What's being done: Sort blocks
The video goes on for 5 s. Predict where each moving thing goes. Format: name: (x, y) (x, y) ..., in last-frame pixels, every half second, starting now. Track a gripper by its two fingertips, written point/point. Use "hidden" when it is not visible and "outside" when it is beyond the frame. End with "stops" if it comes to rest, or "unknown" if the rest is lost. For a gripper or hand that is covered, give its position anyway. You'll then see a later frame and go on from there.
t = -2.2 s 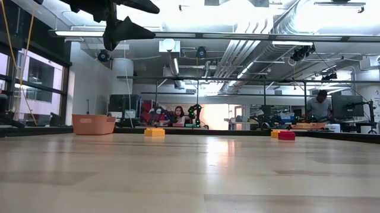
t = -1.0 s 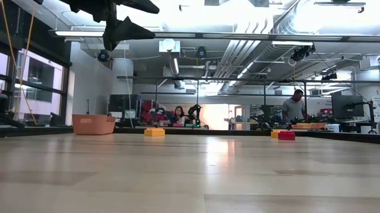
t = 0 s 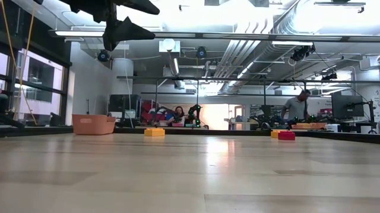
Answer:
robot's left gripper: (155, 36)/(159, 14) (157, 33)/(160, 10) outside outside outside outside outside (239, 15)/(239, 9) (243, 27)/(244, 22) (247, 27)/(248, 23) (247, 26)/(248, 20)
robot's right gripper: outside outside (297, 15)/(297, 15) outside outside outside outside outside (257, 7)/(257, 22) (249, 14)/(249, 24) (244, 3)/(244, 3)

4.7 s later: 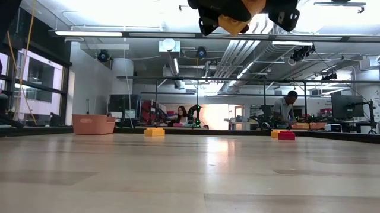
yellow block: (242, 13) (245, 13) (246, 15) (249, 20) (375, 25) hidden hidden hidden hidden hidden hidden
robot's left gripper: (245, 28)/(245, 23) (246, 29)/(247, 21) (247, 27)/(248, 23) (243, 31)/(246, 21) (200, 32)/(199, 15) (196, 27)/outside (136, 39)/(128, 14) (52, 41)/(49, 10) outside outside outside
robot's right gripper: (247, 11)/(247, 15) (249, 7)/(249, 8) (249, 14)/(249, 24) (250, 20)/(250, 20) (372, 17)/(372, 17) outside outside outside outside outside outside

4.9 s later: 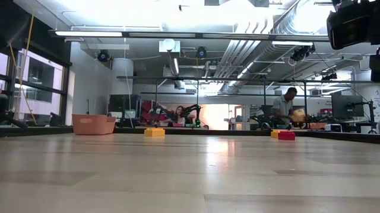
yellow block: hidden hidden (156, 144) (156, 144) (156, 144) (156, 144) (150, 142) (162, 120) (188, 84) (199, 73) (207, 68)
robot's left gripper: outside outside (131, 135)/(131, 135) (165, 79)/(165, 79) (158, 101)/(170, 91) (149, 128)/(172, 119) (142, 157)/(164, 157) (148, 131)/(149, 133) (191, 80)/(192, 80) (202, 74)/(204, 73) (209, 73)/(211, 71)
robot's right gripper: outside outside outside (340, 64)/(345, 83) (320, 68)/(325, 85) (317, 69)/(322, 86) (316, 69)/(321, 86) (266, 29)/(272, 49) (227, 47)/(235, 65) (206, 63)/(214, 81) (202, 62)/(208, 74)

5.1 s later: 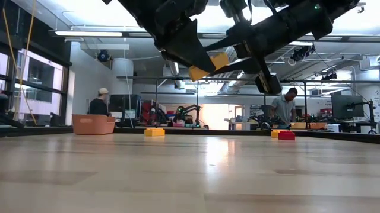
yellow block: (208, 67) (220, 37) hidden hidden hidden hidden hidden hidden hidden hidden hidden
orange block: (280, 134) (280, 134) (280, 134) (280, 134) (280, 134) (280, 134) (280, 134) (280, 134) (284, 133) (262, 100) (230, 45)
robot's left gripper: (209, 74)/(211, 72) (167, 55)/(168, 48) (132, 43)/(137, 27) (140, 43)/(145, 26) outside (160, 7)/outside (176, 35)/(181, 22) (180, 30)/(184, 16) (171, 20)/(174, 7) (168, 24)/(171, 11) (187, 38)/(186, 36)
robot's right gripper: (204, 66)/(207, 73) (216, 45)/(216, 45) outside outside outside (256, 86)/(270, 95) (275, 124)/(287, 126) (281, 137)/(292, 137) (291, 133)/(292, 133) (273, 105)/(273, 105) (224, 43)/(224, 43)

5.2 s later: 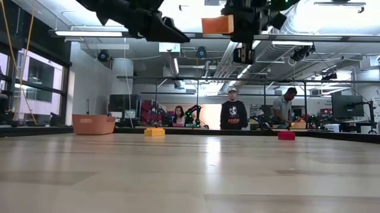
orange block: (218, 25) (217, 7) hidden hidden hidden hidden (197, 1) hidden hidden (194, 1) (186, 1)
robot's left gripper: (189, 41)/(184, 41) outside outside outside outside outside outside outside outside outside outside
robot's right gripper: (224, 33)/(224, 33) (226, 17)/(226, 17) outside outside outside outside/(226, 5) outside/(370, 13) outside outside outside outside

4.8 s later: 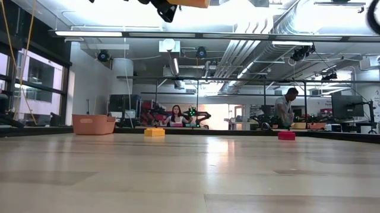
orange block: (189, 1) (181, 2) (179, 6) (202, 29) hidden hidden hidden hidden hidden hidden hidden
green plastic bin: hidden (379, 118) (301, 126) (275, 129) stops
robot's left gripper: outside outside outside (200, 17)/(197, 15) (244, 56)/(244, 53) (190, 51)/(188, 41) (146, 51)/(148, 36) stops
robot's right gripper: outside outside (256, 116)/(256, 116) (228, 68)/(228, 68) (254, 34)/(254, 34) (270, 41)/(270, 41) outside outside outside outside outside

